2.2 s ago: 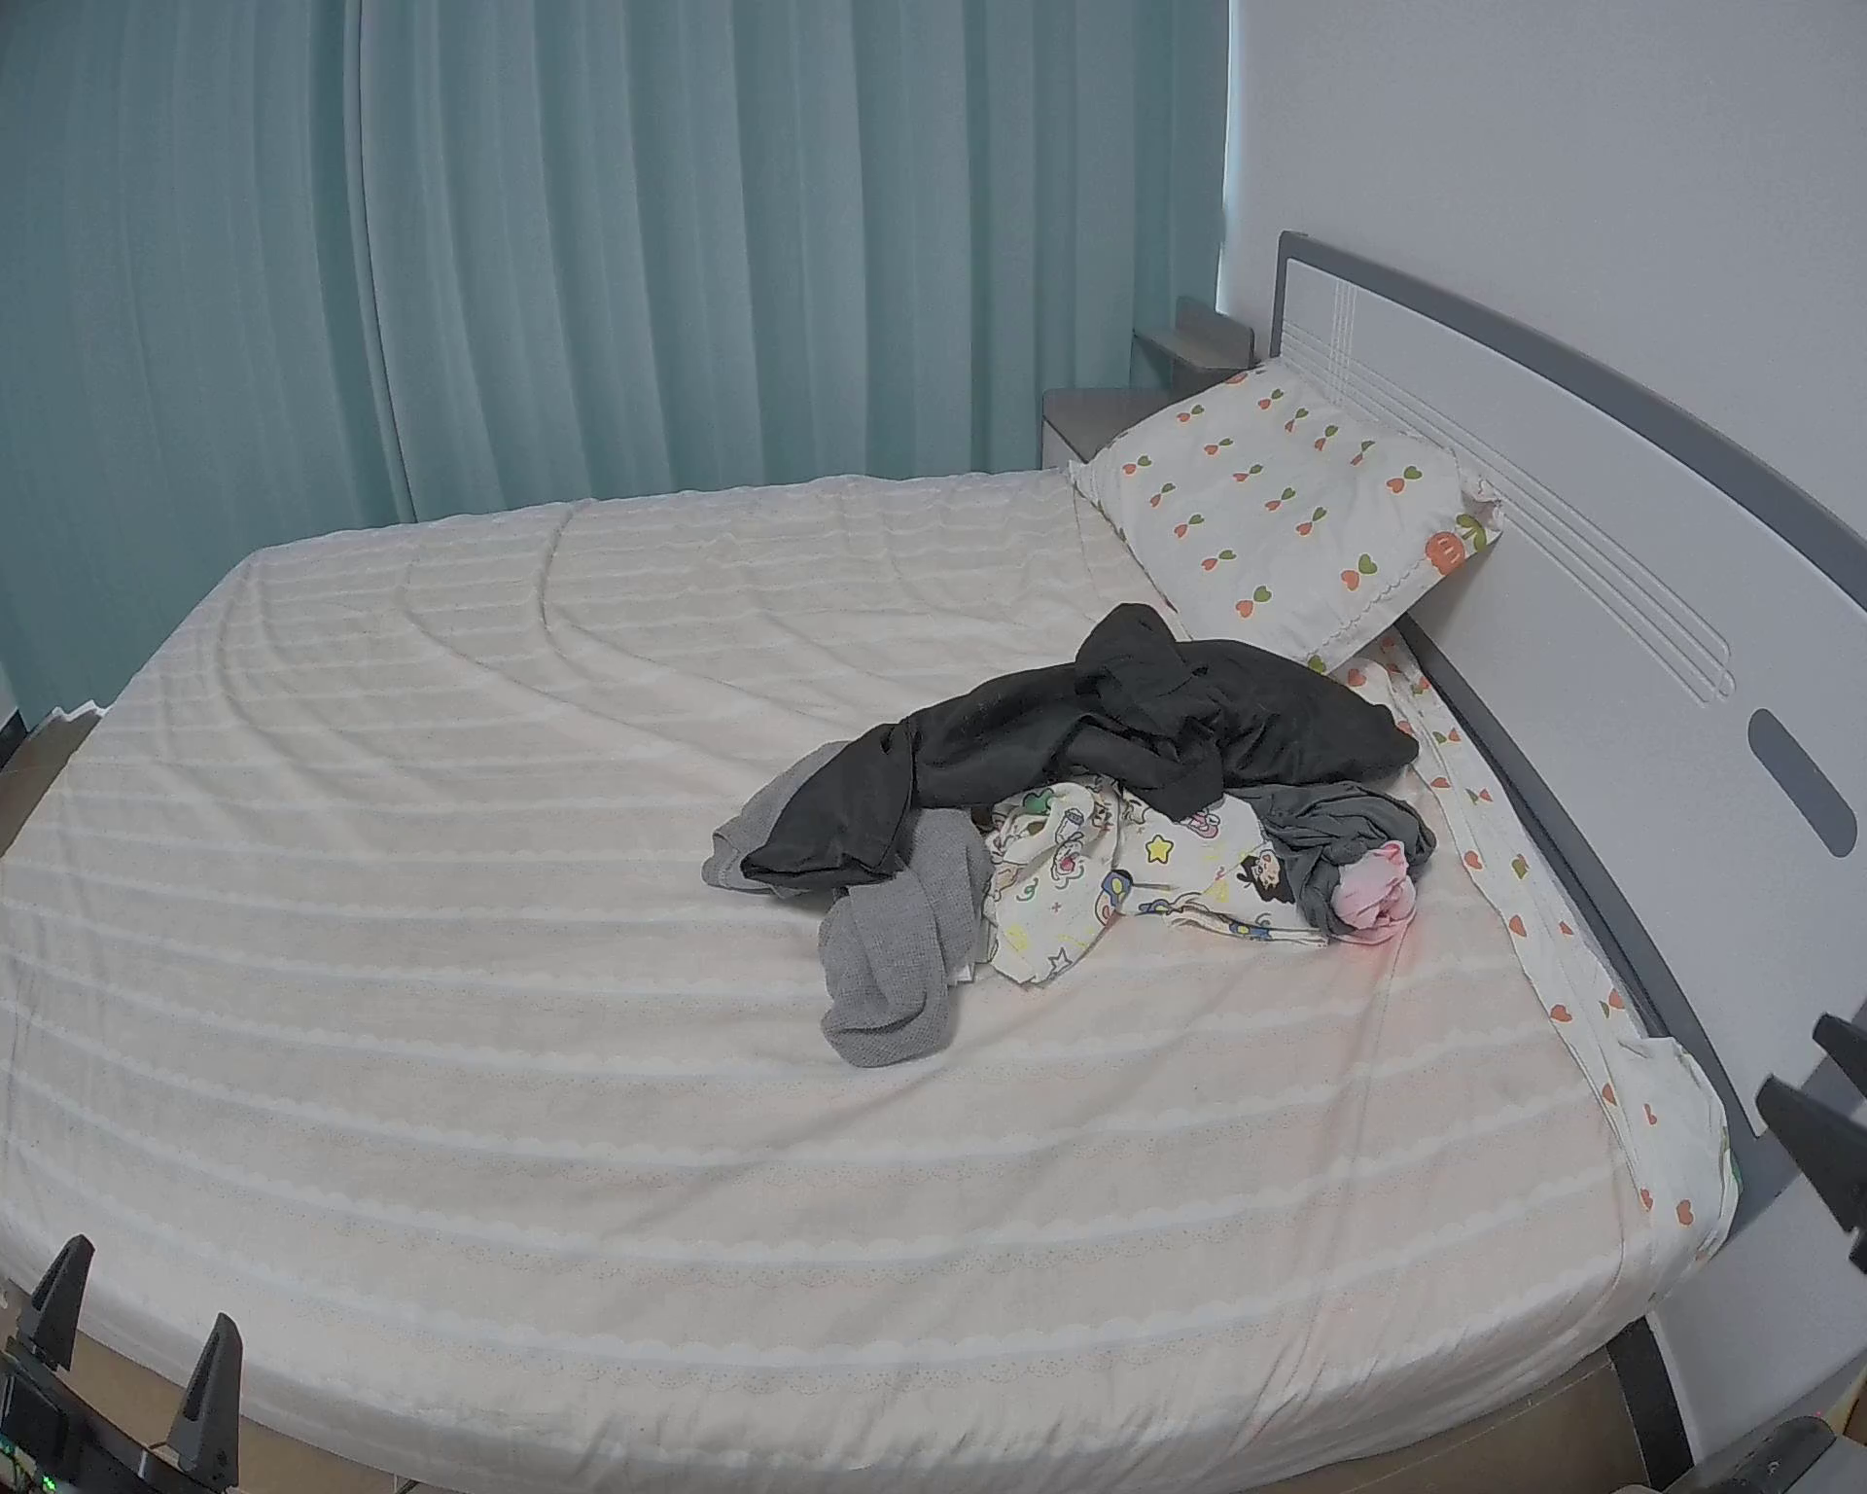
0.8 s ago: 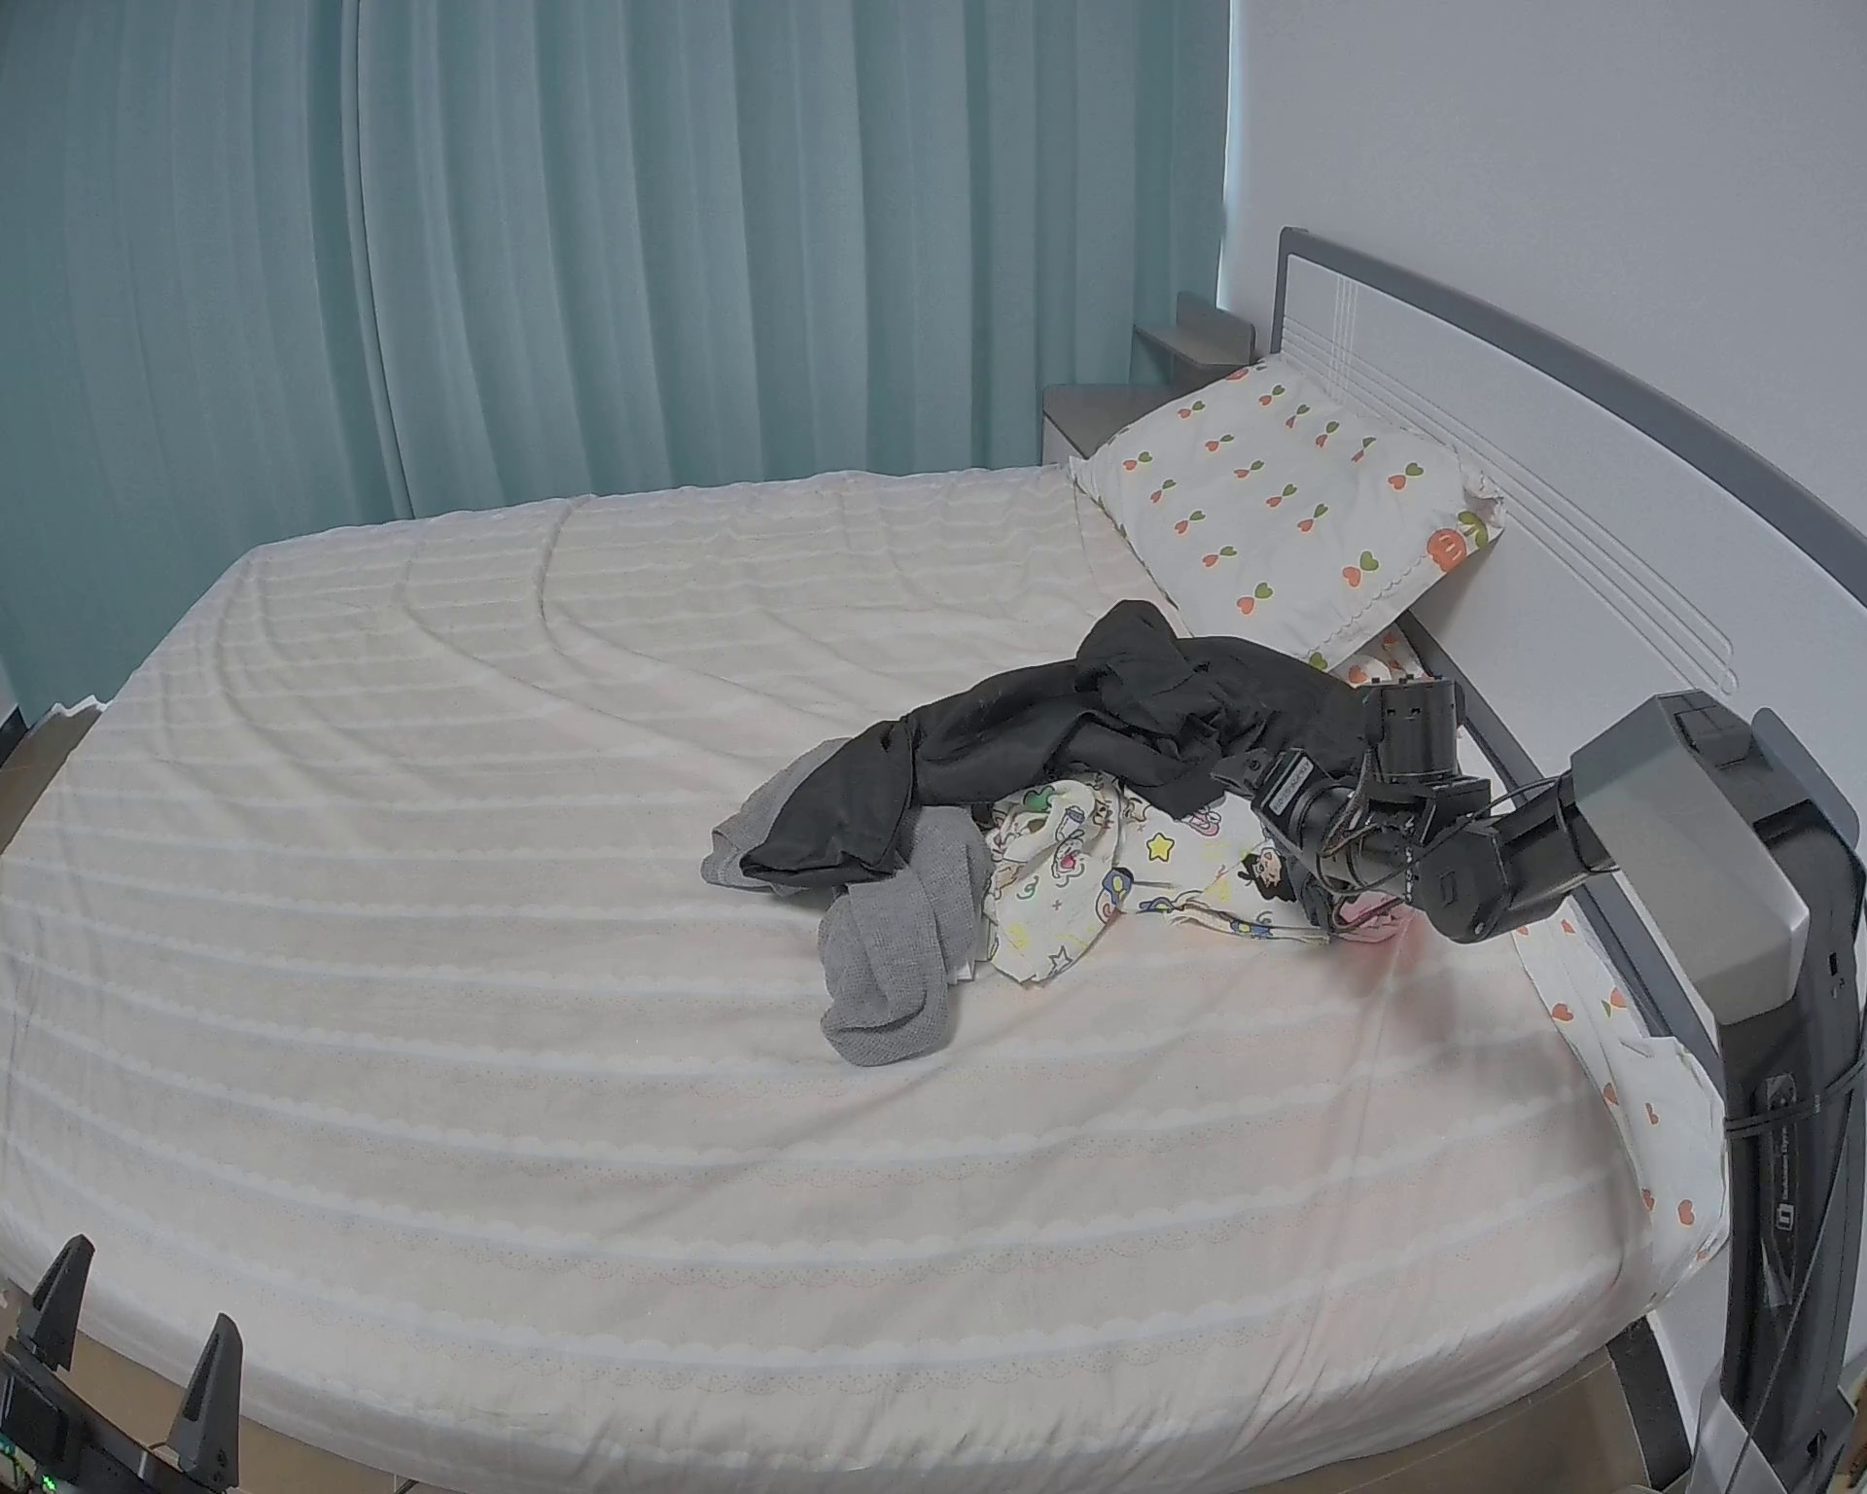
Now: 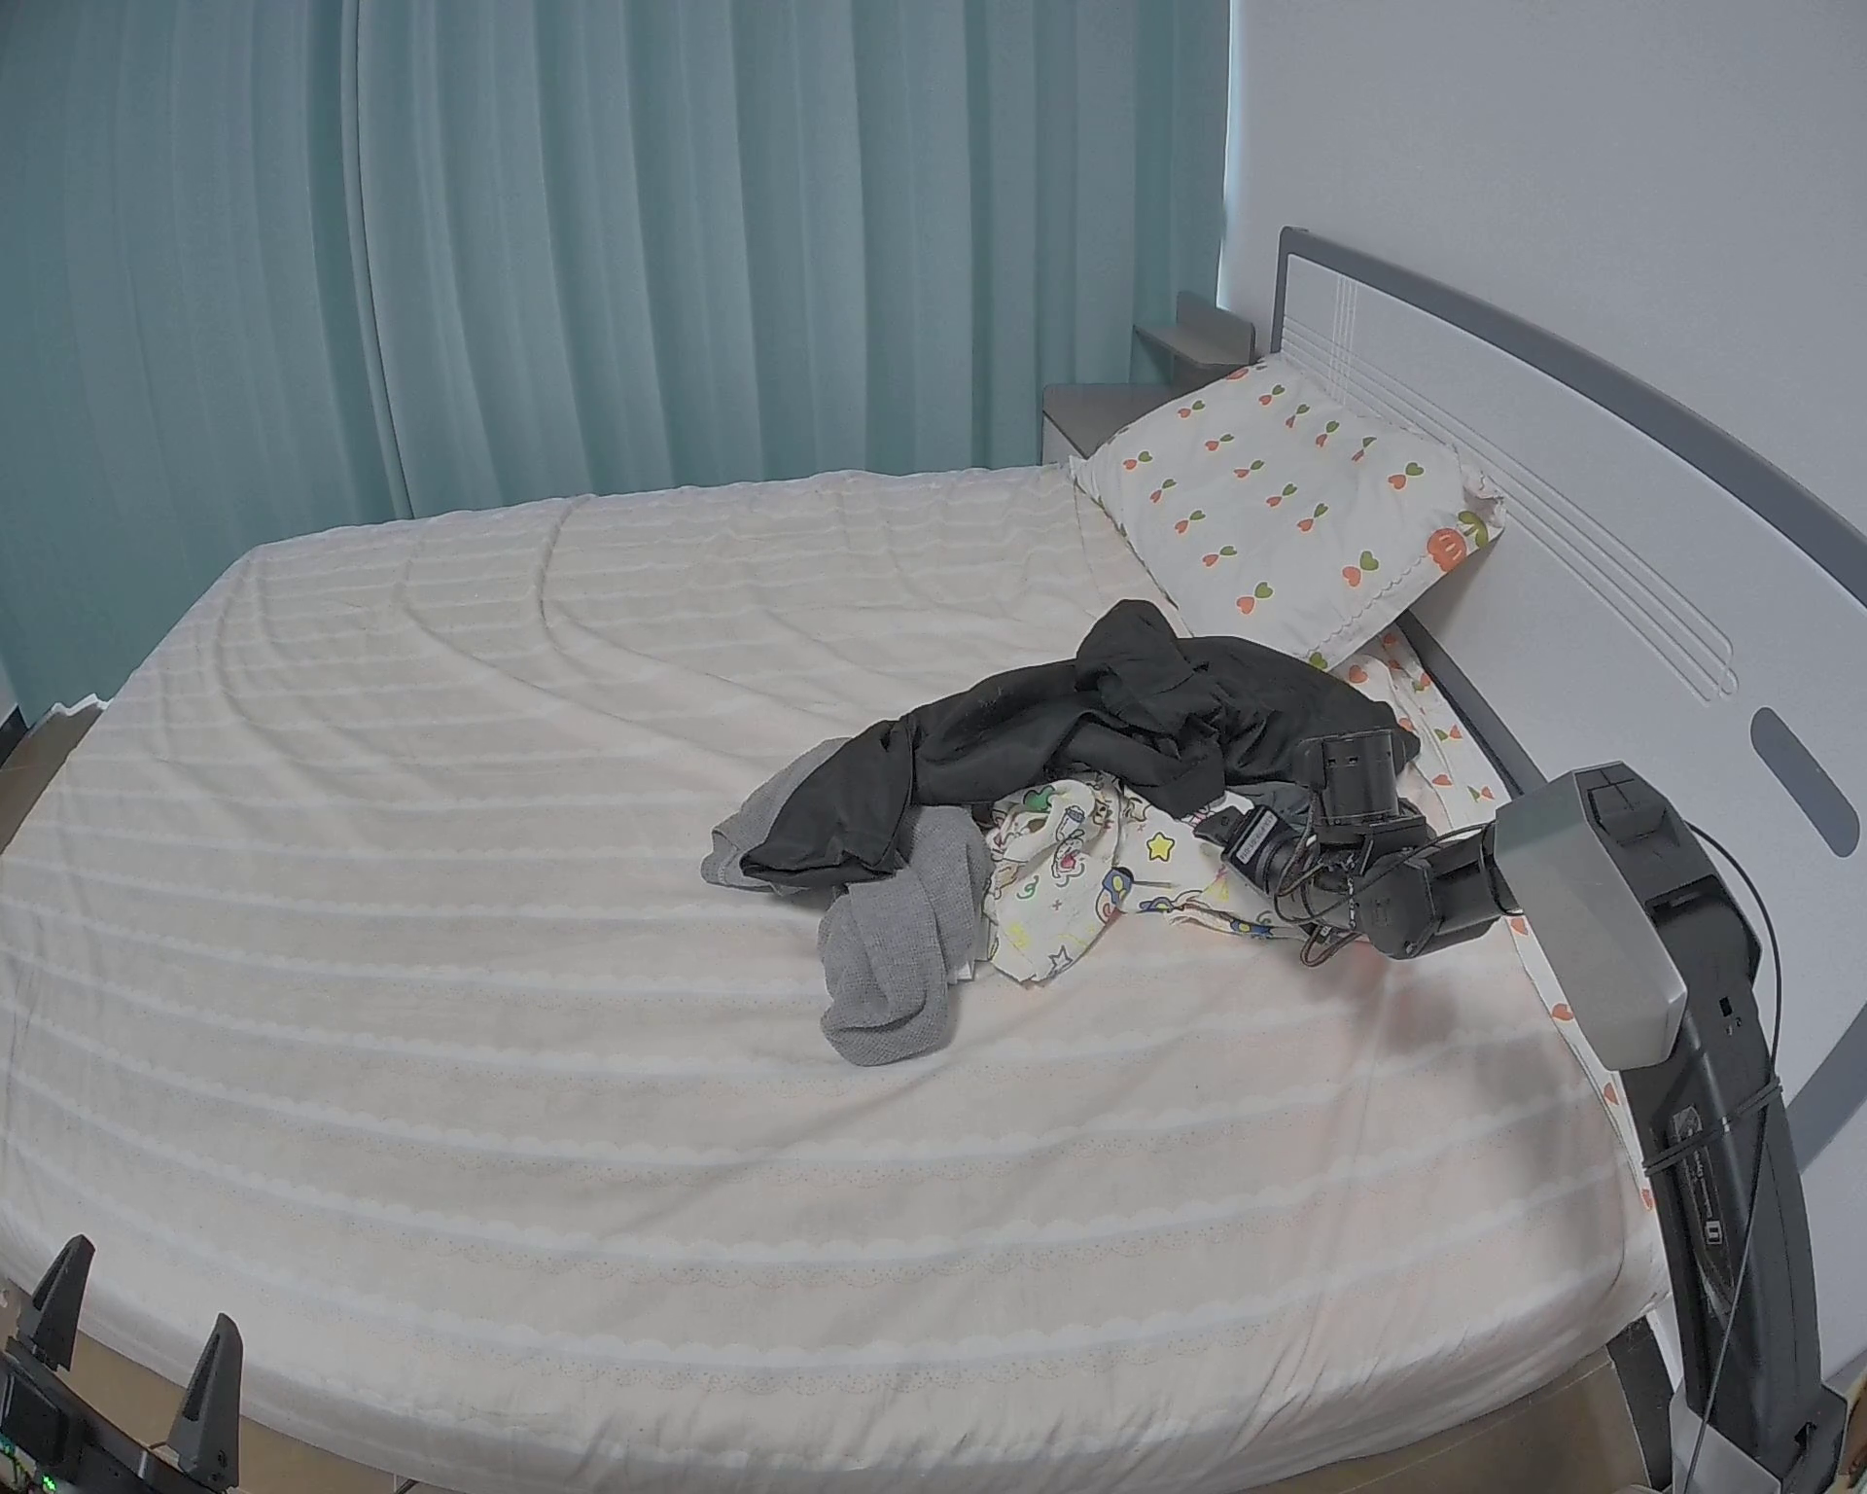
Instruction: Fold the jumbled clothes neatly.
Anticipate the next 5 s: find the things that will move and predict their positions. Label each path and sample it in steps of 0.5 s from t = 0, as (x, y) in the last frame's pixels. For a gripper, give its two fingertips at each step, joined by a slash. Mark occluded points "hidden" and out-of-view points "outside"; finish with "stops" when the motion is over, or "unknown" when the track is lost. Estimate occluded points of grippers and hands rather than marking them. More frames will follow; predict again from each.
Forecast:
white cartoon-print pajama shirt: (1123, 867) (1123, 867) (1123, 867) (1123, 866) (1130, 881) (1146, 922) (1162, 960) (1173, 986) stops
robot's right gripper: (1203, 833)/(1279, 902) (1186, 846)/(1265, 913) (1205, 901)/(1276, 957) (1263, 887)/(1267, 891) (1266, 919)/(1271, 922) (1288, 1044)/(1294, 1046) (1261, 1015)/(1315, 1028) (1227, 1133)/(1342, 1124) (1284, 1148)/(1393, 1106) (1304, 1144)/(1403, 1098) (1256, 1129)/(1337, 1087)

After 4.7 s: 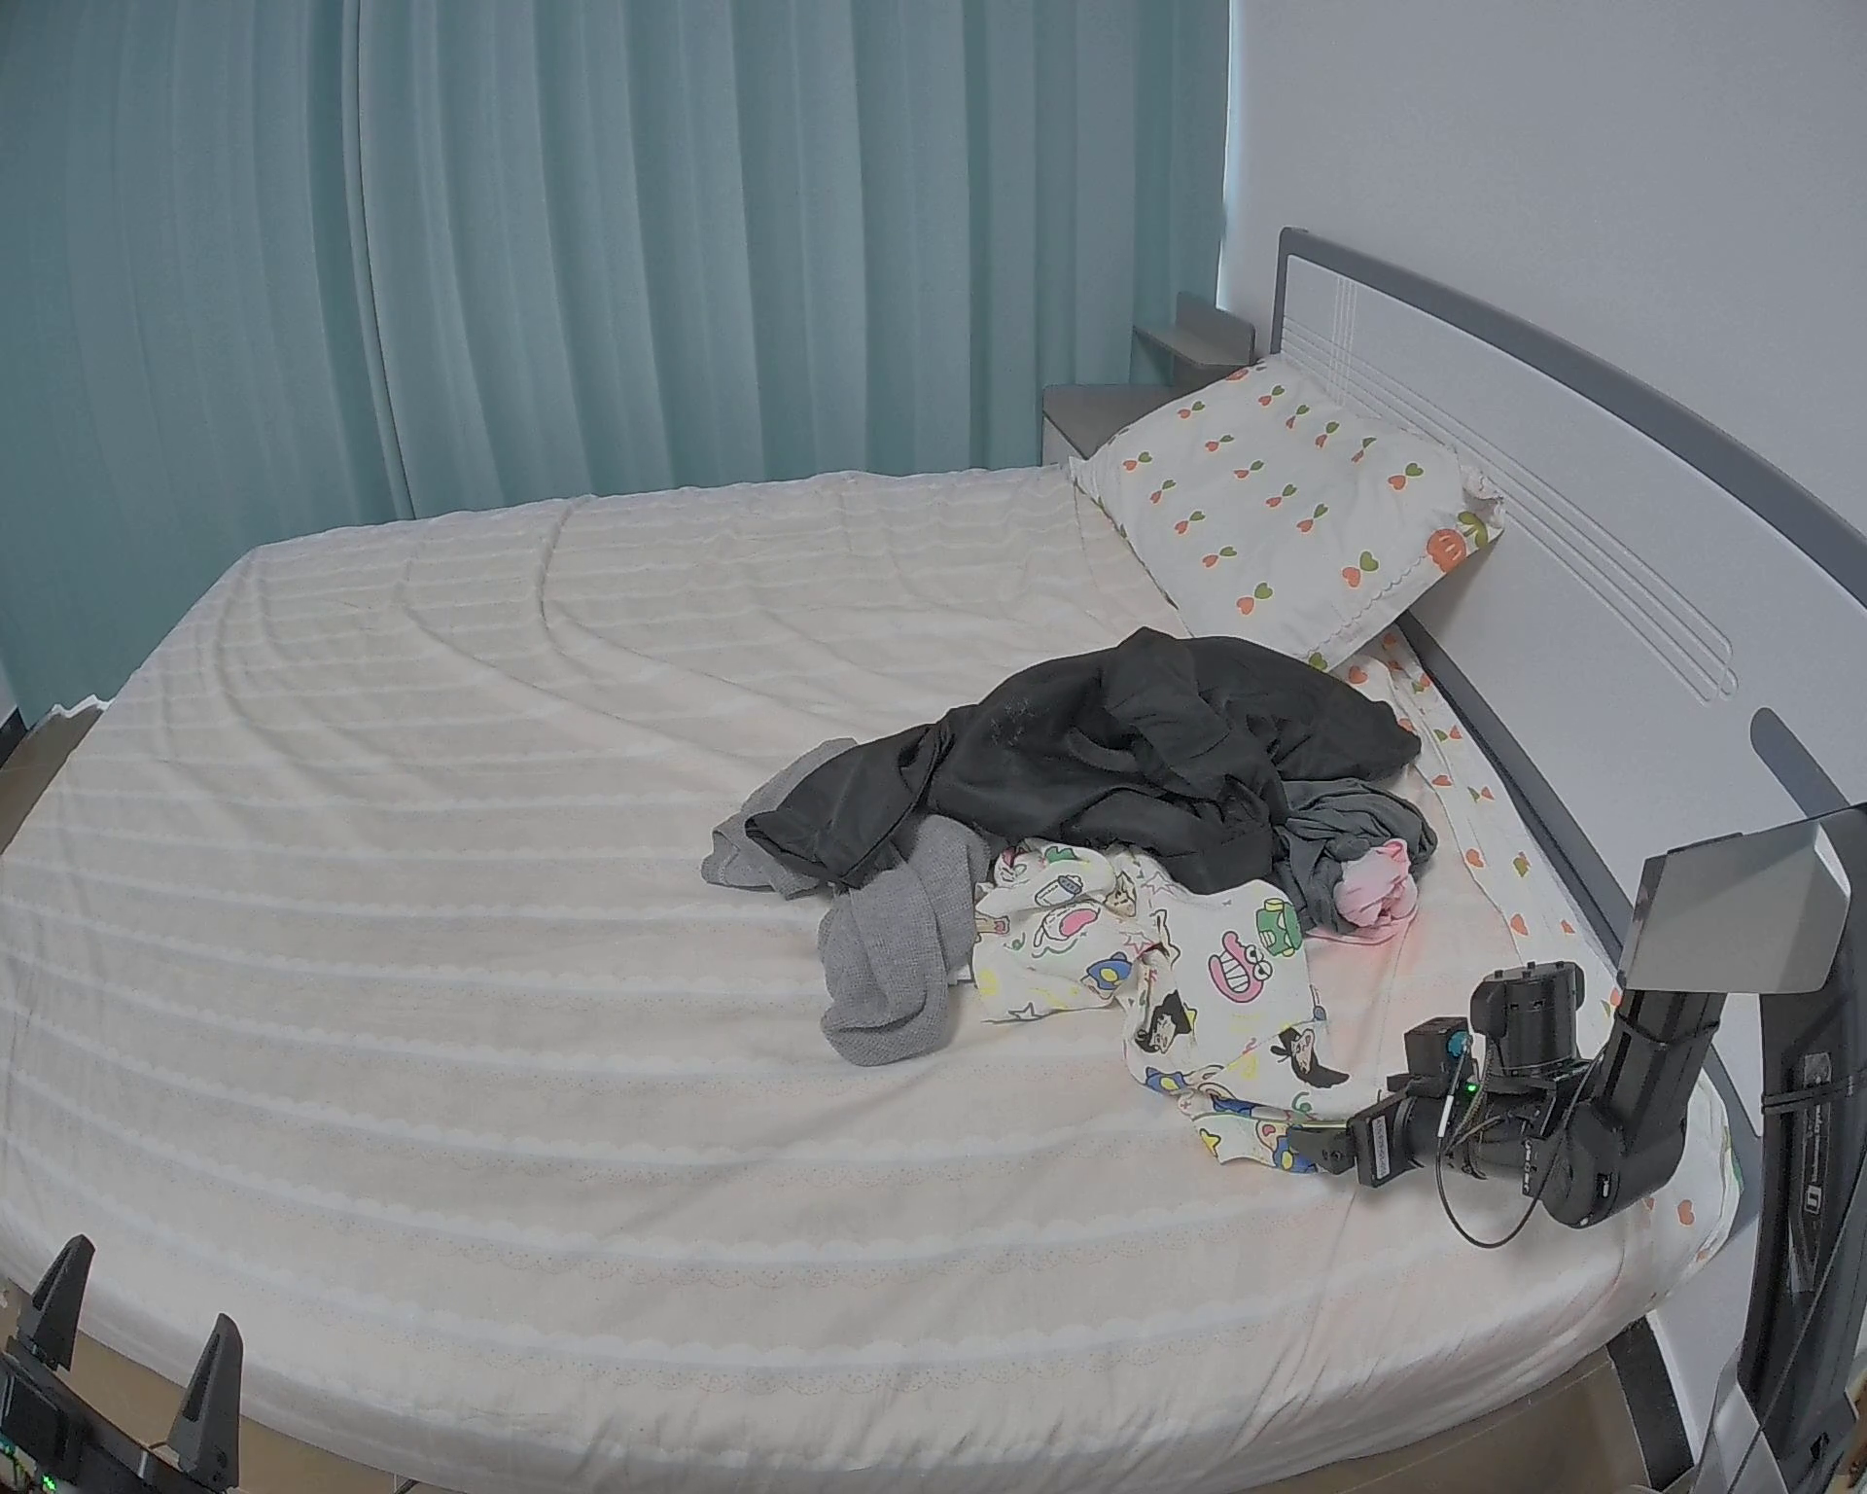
white cartoon-print pajama shirt: (1173, 986) (1171, 990) (1161, 1018) (1136, 1057) (1096, 1049) (1063, 924) (1003, 864) (1004, 867) (1009, 870) (1011, 869) (1037, 862)
robot's left gripper: (91, 1245)/(226, 1320) (91, 1245)/(226, 1320) (91, 1245)/(226, 1320) (91, 1243)/(227, 1320) (31, 1161)/(149, 1255) (334, 1154)/(430, 1313) (675, 1205)/(807, 1337) (701, 1234)/(849, 1327) (770, 1137)/(921, 1196) (788, 1116)/(925, 1152) (866, 1114)/(871, 1115)
robot's right gripper: (1288, 1123)/(1385, 1077) (1273, 1113)/(1291, 1103) (1266, 1136)/(1270, 1133) (1149, 1170)/(1151, 1167) (1139, 995)/(1140, 993) (1063, 705)/(1065, 706) (967, 536)/(970, 540) (981, 554)/(984, 559) (981, 546)/(984, 550) (983, 541)/(986, 546) (1057, 527)/(1059, 532)

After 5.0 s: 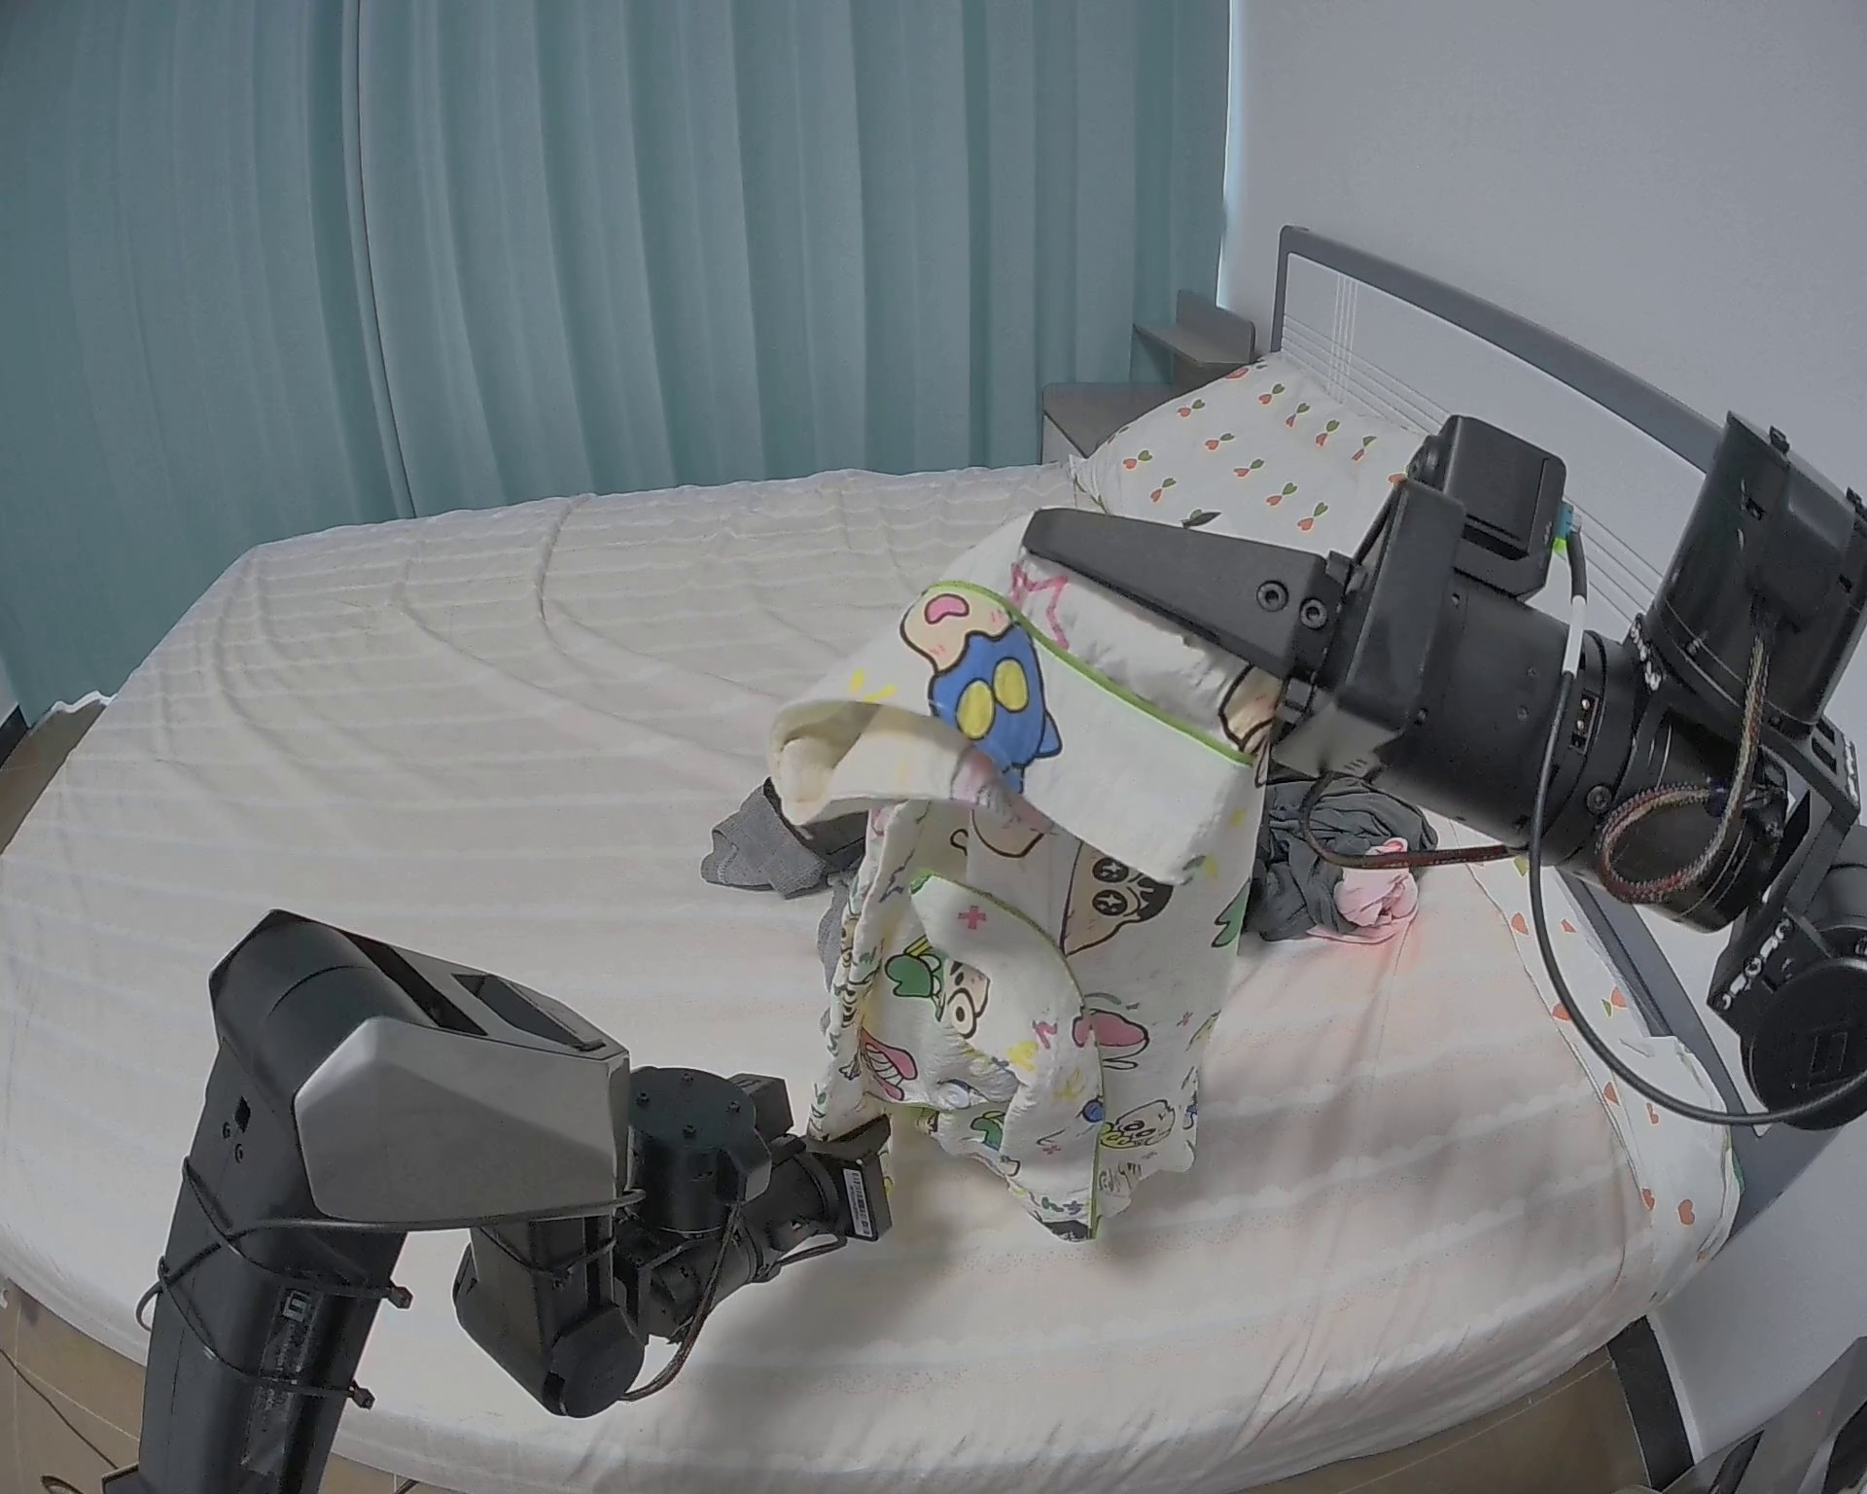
white cartoon-print pajama shirt: (1036, 864) (1062, 845) (1089, 827) (1103, 753) (1038, 740) (1037, 846) (1068, 947) (1067, 934) (1053, 924) (1022, 909) (998, 916)
black garment: (1111, 773) hidden hidden hidden hidden hidden (1111, 767) (1118, 761) (1155, 760) (1246, 763) (1351, 770)
robot's left gripper: (867, 1117)/(873, 1117) (779, 986)/(785, 986) (677, 678)/(683, 676) (635, 500)/(642, 496) (491, 429)/(498, 424) (592, 640)/(599, 636) (657, 747)/(664, 744) (641, 749)/(648, 746) (579, 720)/(586, 717) (528, 673)/(535, 670) (489, 643)/(496, 639)
robot's right gripper: (1049, 526)/(1051, 532) (1276, 603)/(1278, 606) (1415, 549)/(1418, 552) (1433, 343)/(1436, 348) (1526, 246)/(1529, 251) (1463, 542)/(1466, 545) (1441, 591)/(1444, 595) (1455, 582)/(1457, 586) (1445, 572)/(1448, 576) (1416, 529)/(1419, 534) (1371, 516)/(1373, 520)

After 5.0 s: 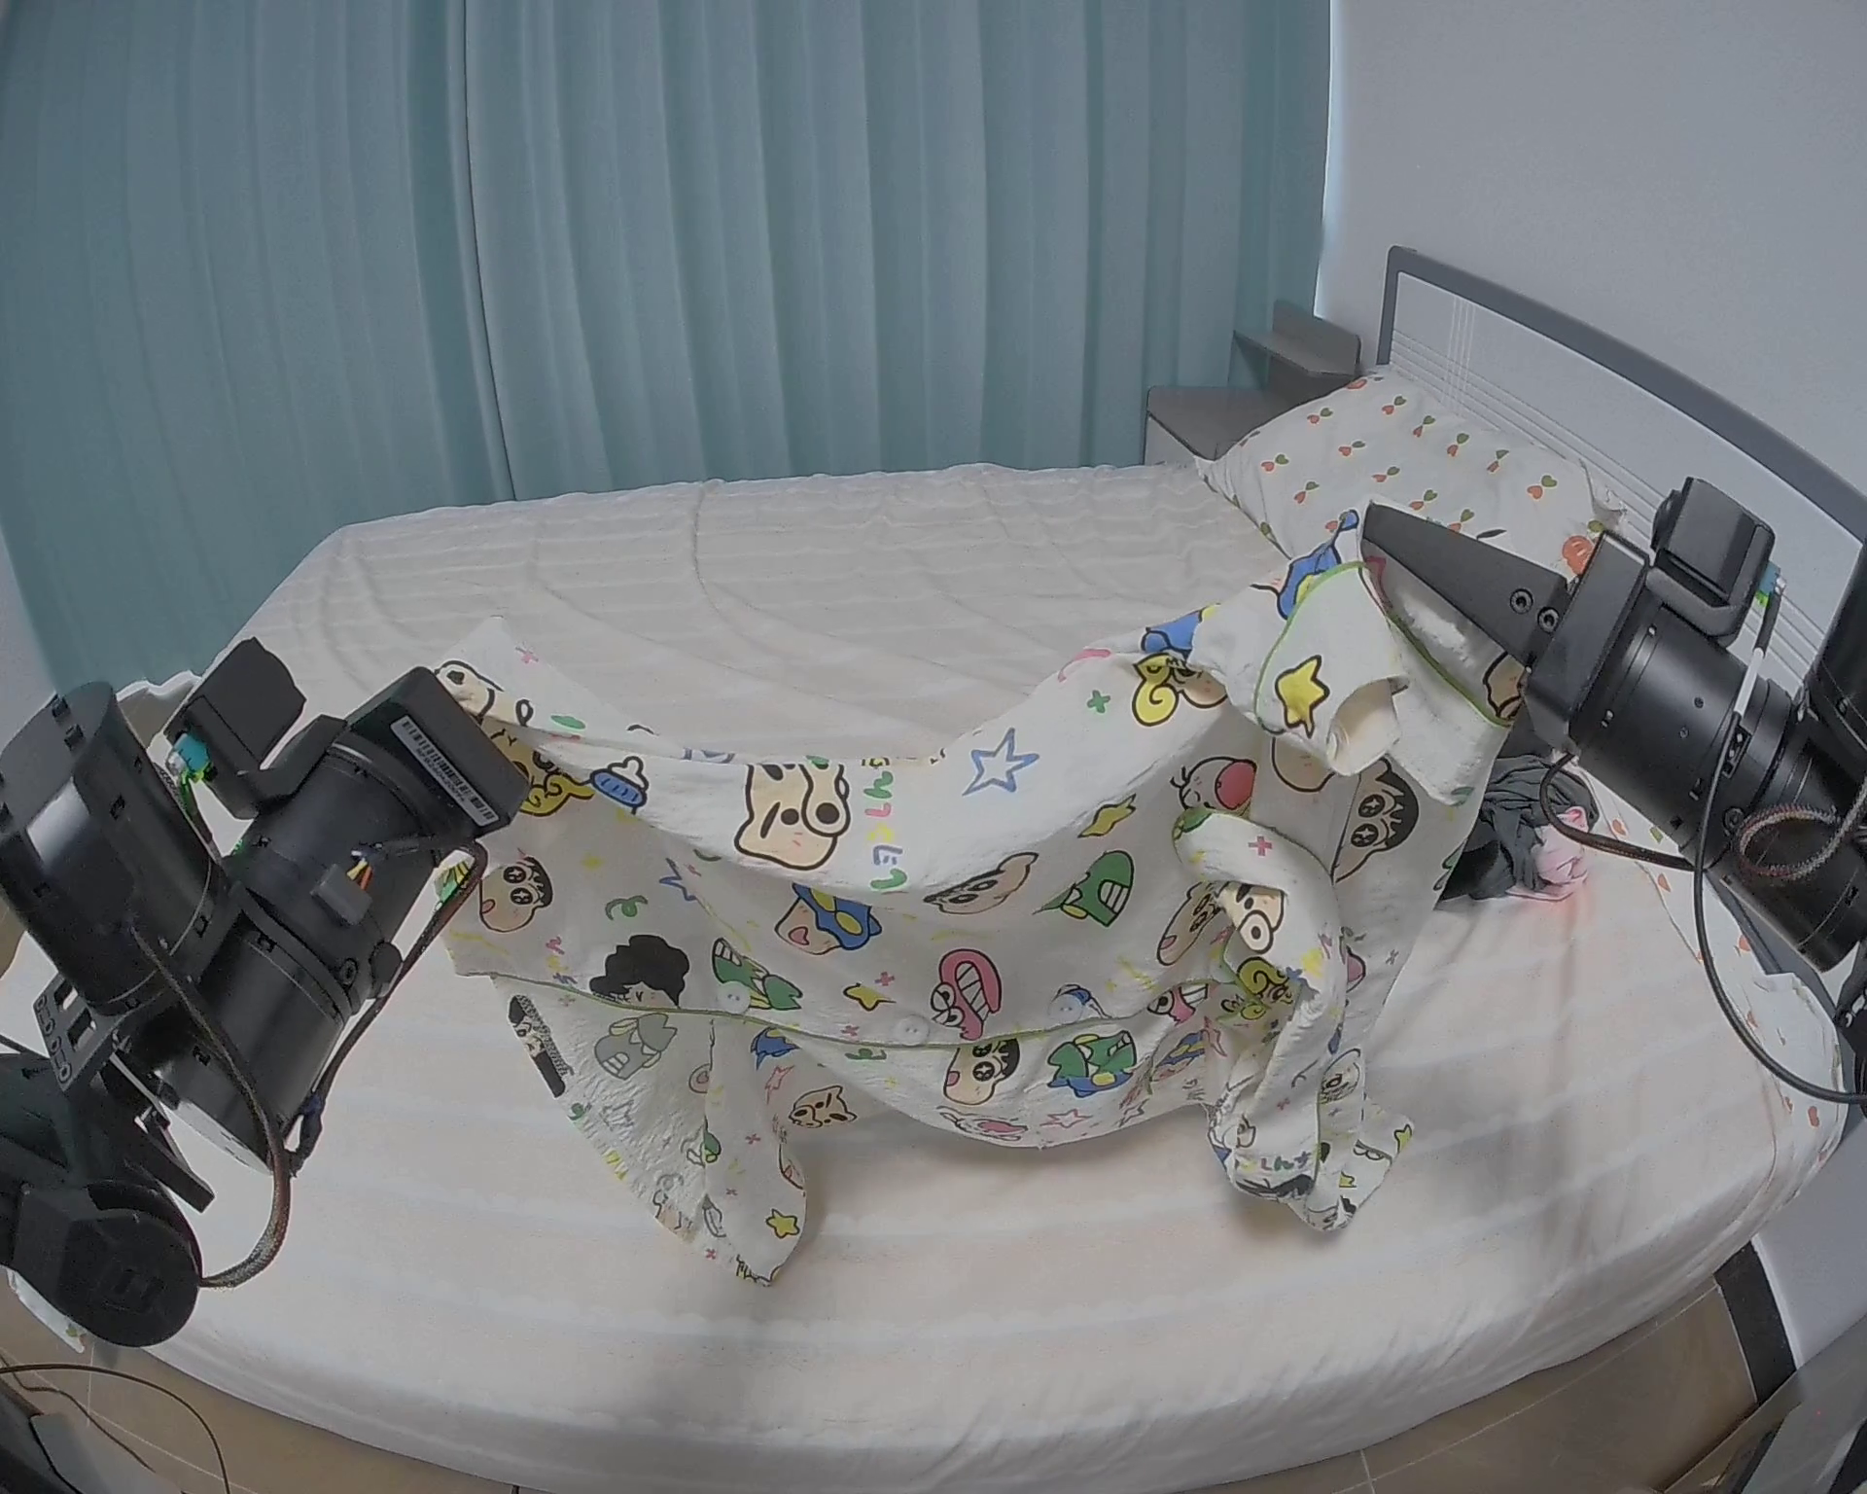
white cartoon-print pajama shirt: (998, 916) (969, 919) (969, 925) (974, 903) (977, 913) (977, 972) (976, 1027) (974, 1063) (974, 1083) (972, 1122) (970, 1161)
black garment: (1351, 770) (1432, 776) (1482, 779) (1478, 752) (1476, 735) hidden hidden (1464, 705) (1496, 739) (1508, 764) (1521, 788)
robot's left gripper: (489, 643)/(496, 639) (453, 636)/(460, 632) (433, 660)/(439, 656) (410, 675)/(416, 671) (349, 662)/(355, 657) (314, 707)/(319, 703) (396, 851)/(402, 849) (487, 788)/(494, 785) (553, 753)/(559, 750) (630, 833)/(636, 832) (650, 881)/(656, 880)
robot's right gripper: (1371, 516)/(1373, 520) (1319, 485)/(1322, 490) (1332, 495)/(1335, 499) (1406, 491)/(1408, 496) (1535, 506)/(1535, 510) (1585, 453)/(1584, 458) (1476, 639)/(1479, 641) (1403, 682)/(1406, 683) (1351, 675)/(1354, 676) (1288, 750)/(1292, 751) (1219, 825)/(1223, 826)

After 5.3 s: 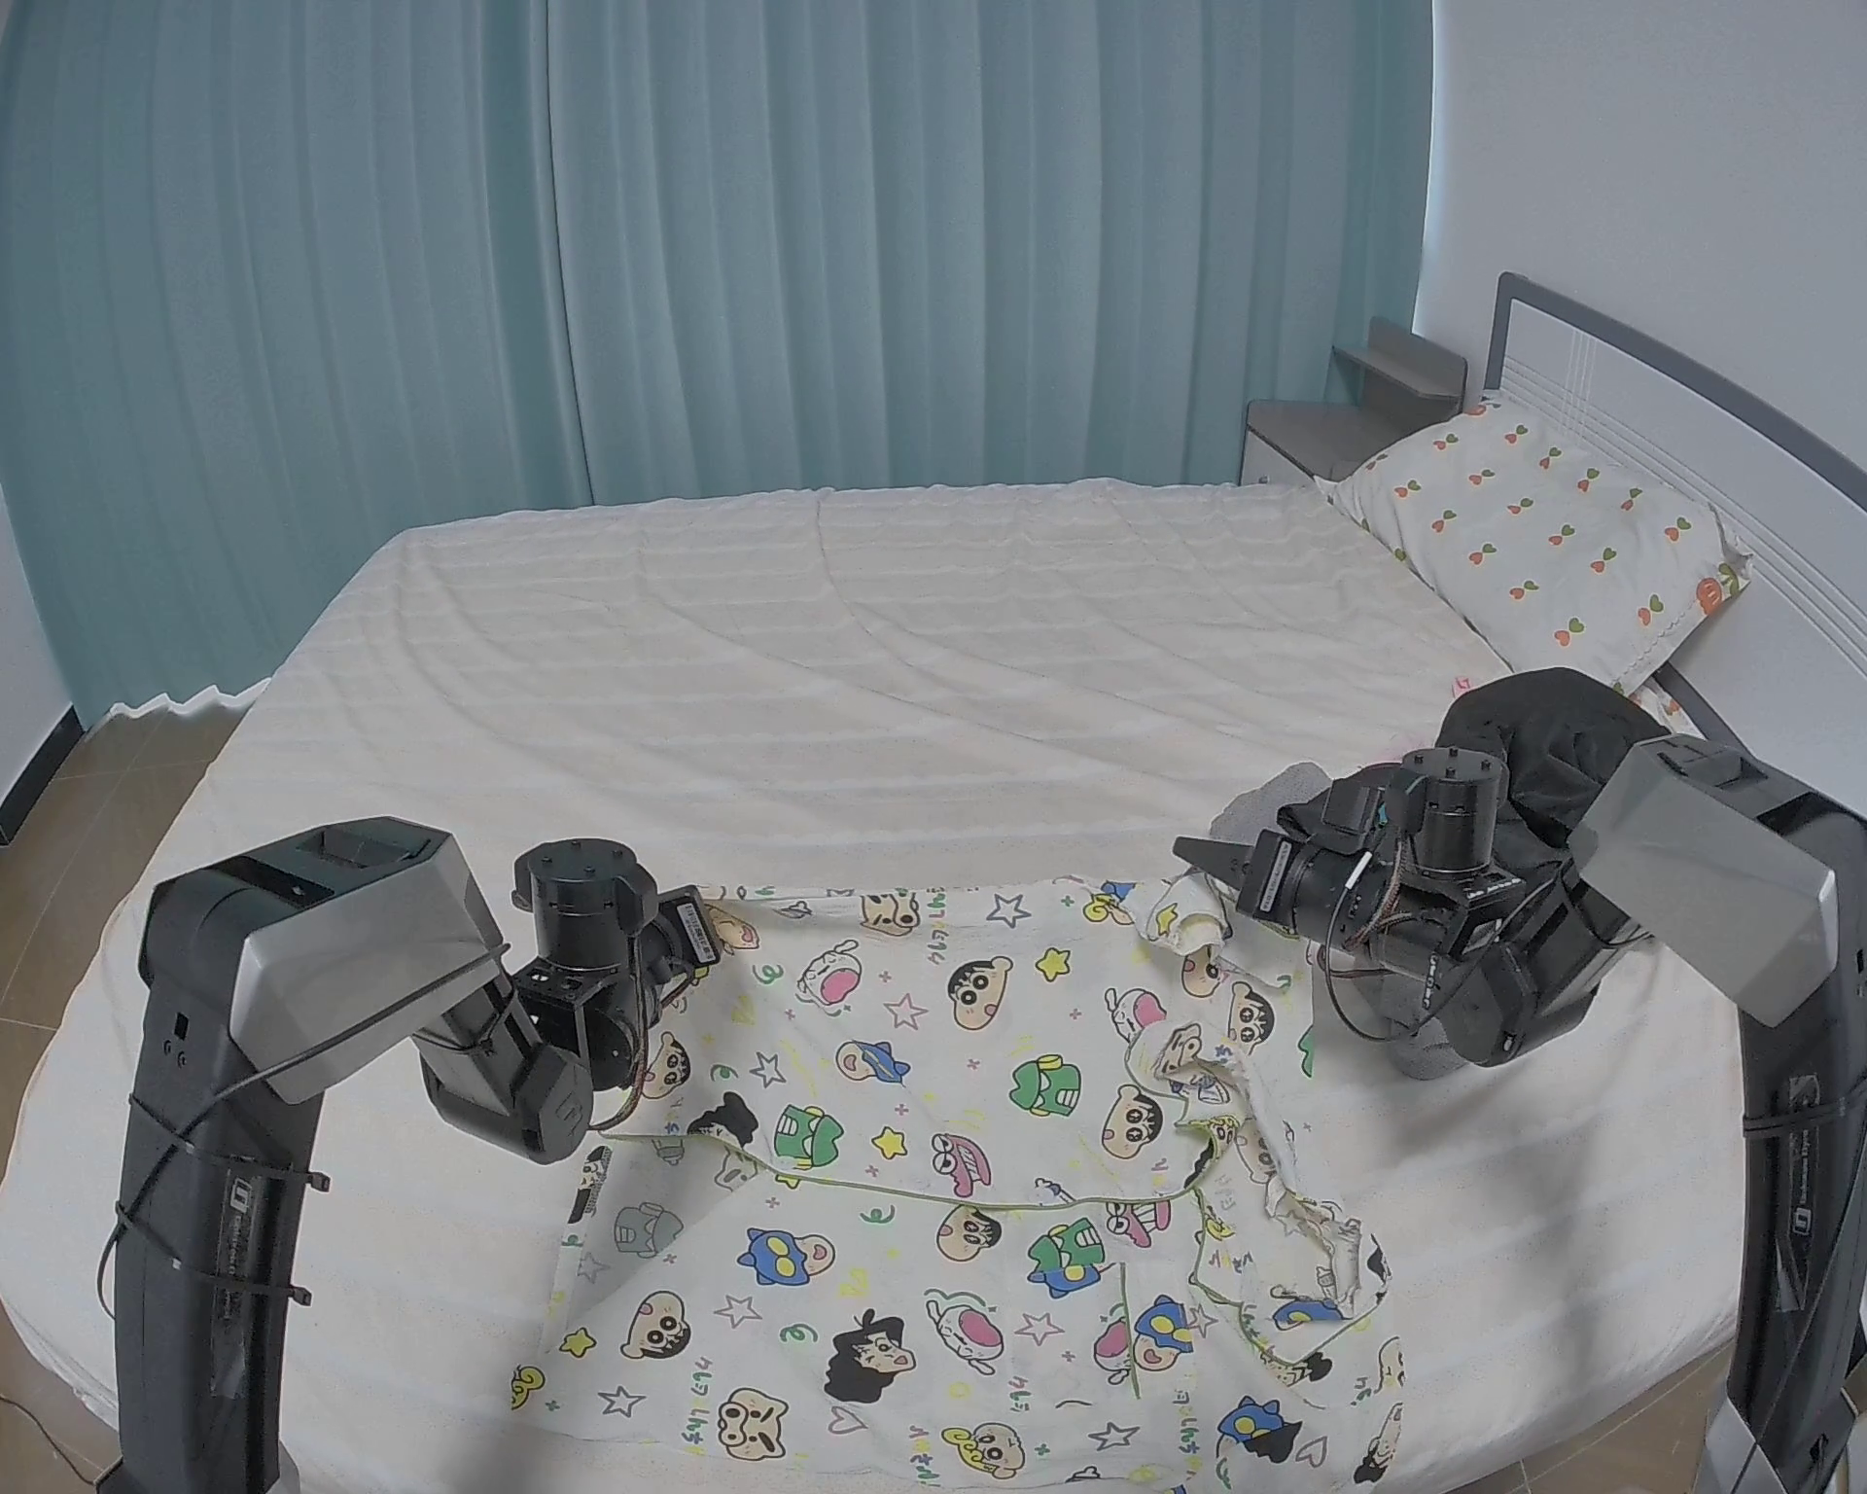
robot's left gripper: (624, 903)/(684, 885) (577, 918)/(685, 885) (565, 954)/(674, 923) (561, 971)/(678, 944) (550, 981)/(668, 948) (585, 998)/(699, 938) (586, 1000)/(701, 939) (583, 1001)/(698, 940) (578, 1010)/(692, 949) (568, 1023)/(681, 963) (569, 1024)/(683, 964)
robot's right gripper: (1171, 838)/(1227, 860) (1177, 770)/(1230, 853) (1207, 822)/(1263, 914) (1253, 858)/(1328, 938) (1275, 934)/(1361, 1004) (1243, 960)/(1333, 1015) (1225, 880)/(1303, 953) (1245, 746)/(1305, 836) (1240, 882)/(1313, 961) (1203, 937)/(1283, 1014) (1187, 794)/(1252, 878)

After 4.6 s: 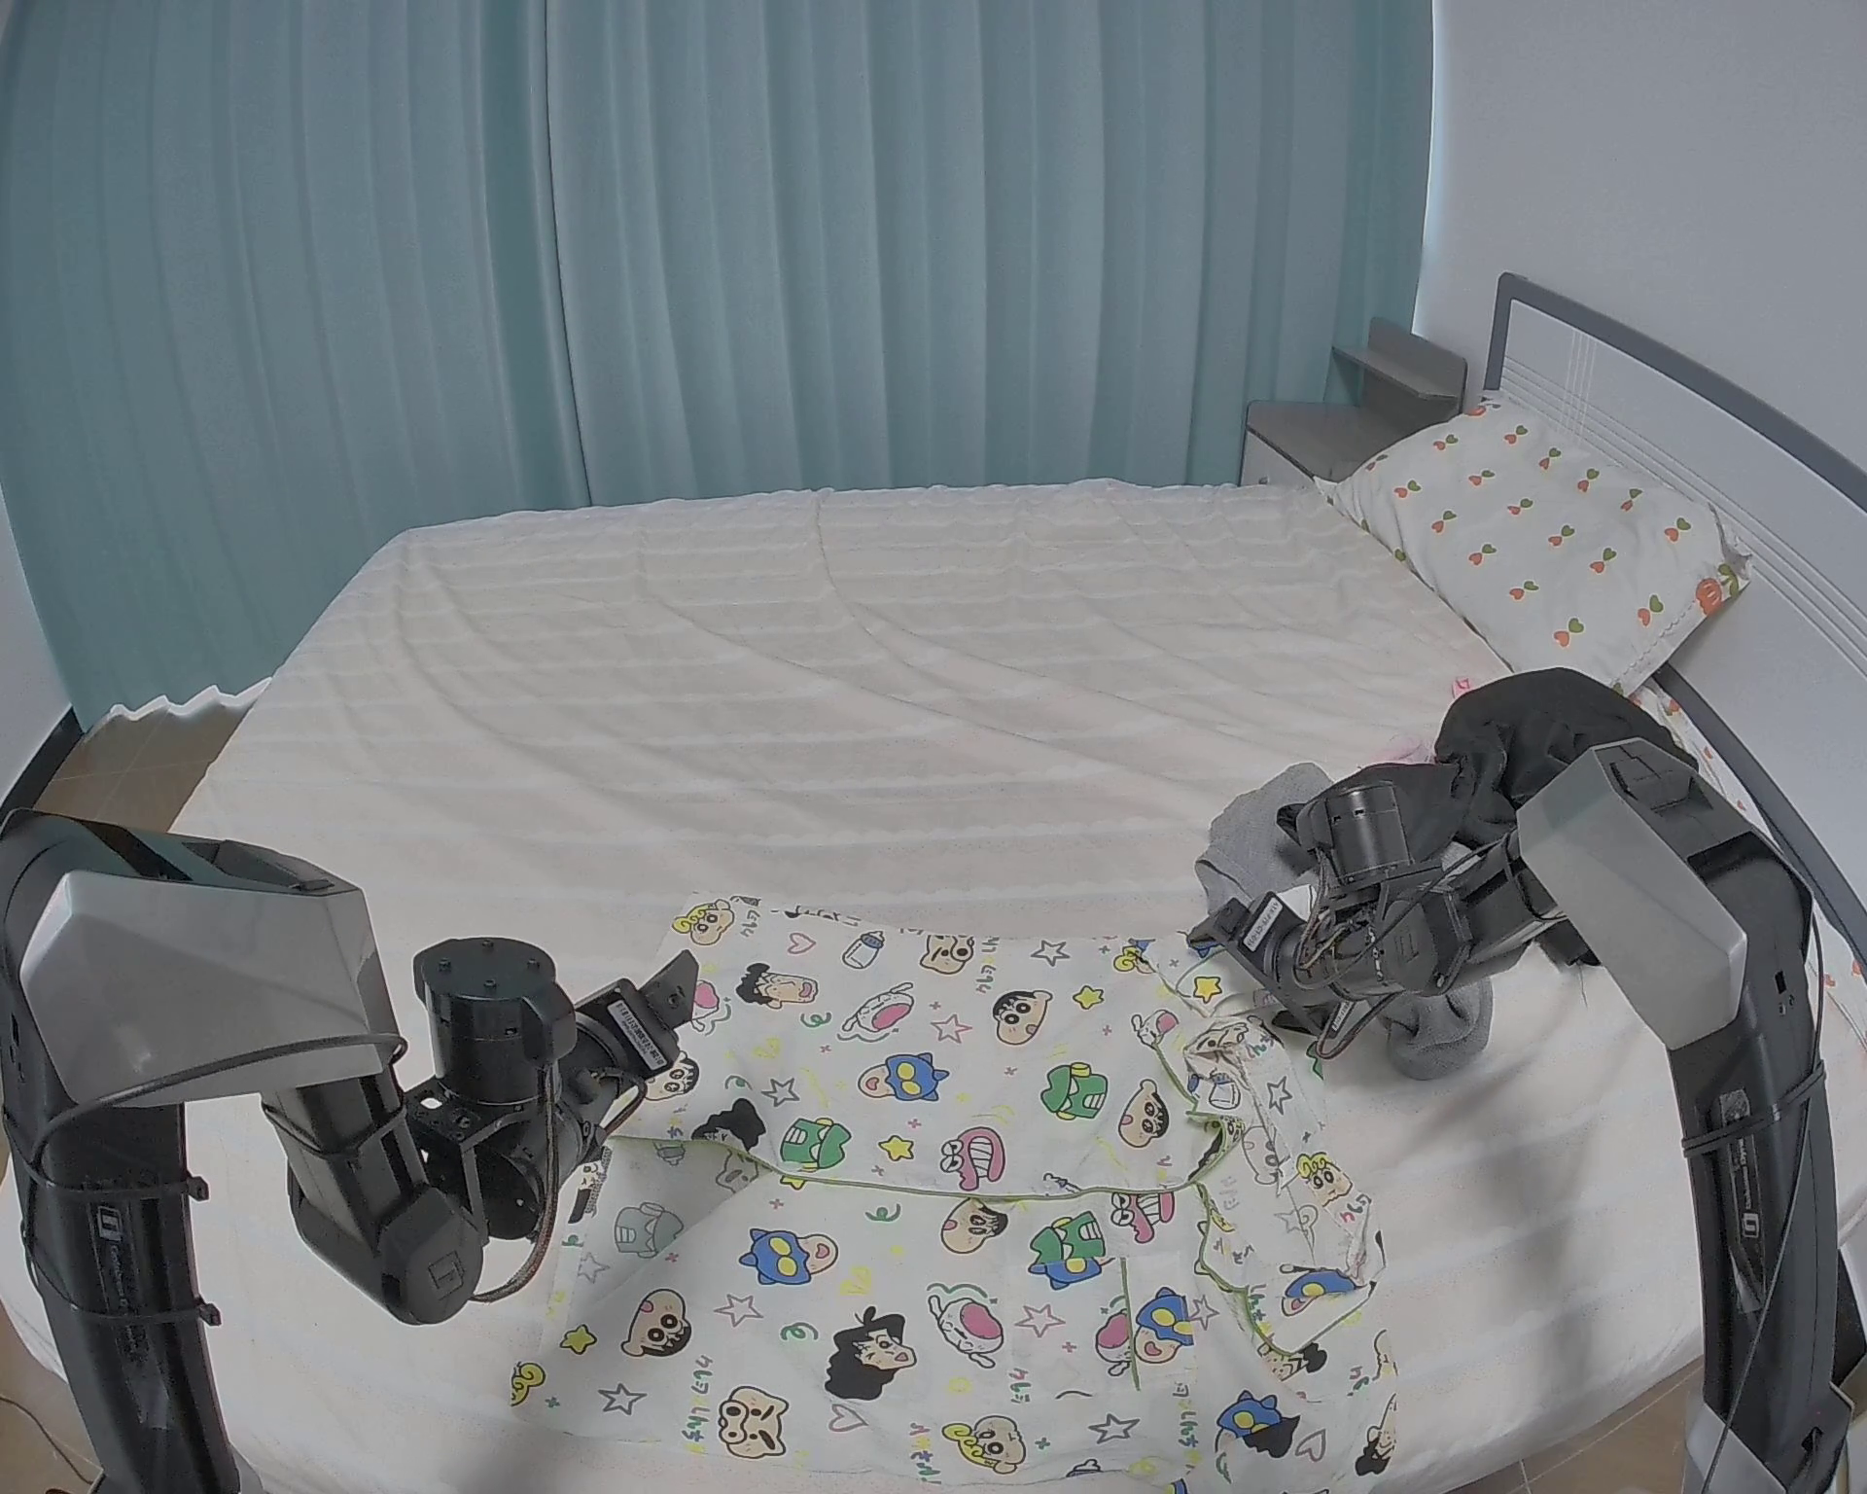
robot's left gripper: (568, 1025)/(681, 965) (570, 1023)/(684, 963) (571, 1036)/(684, 978) (565, 1054)/(673, 987) (574, 1098)/(669, 1017) (584, 1118)/(676, 1039) (587, 1139)/(681, 1062) stops
robot's right gripper: (1199, 938)/(1278, 1013) (1189, 751)/(1250, 837) (1213, 756)/(1276, 839) (1286, 927)/(1370, 993) (1320, 1114)/(1410, 1130) (1250, 1117)/(1344, 1115) (1278, 1122)/(1283, 1122) (1360, 1105)/(1366, 1105) (1455, 1090)/(1460, 1090) (1465, 1103)/(1471, 1104) (1396, 1086)/(1479, 1101)

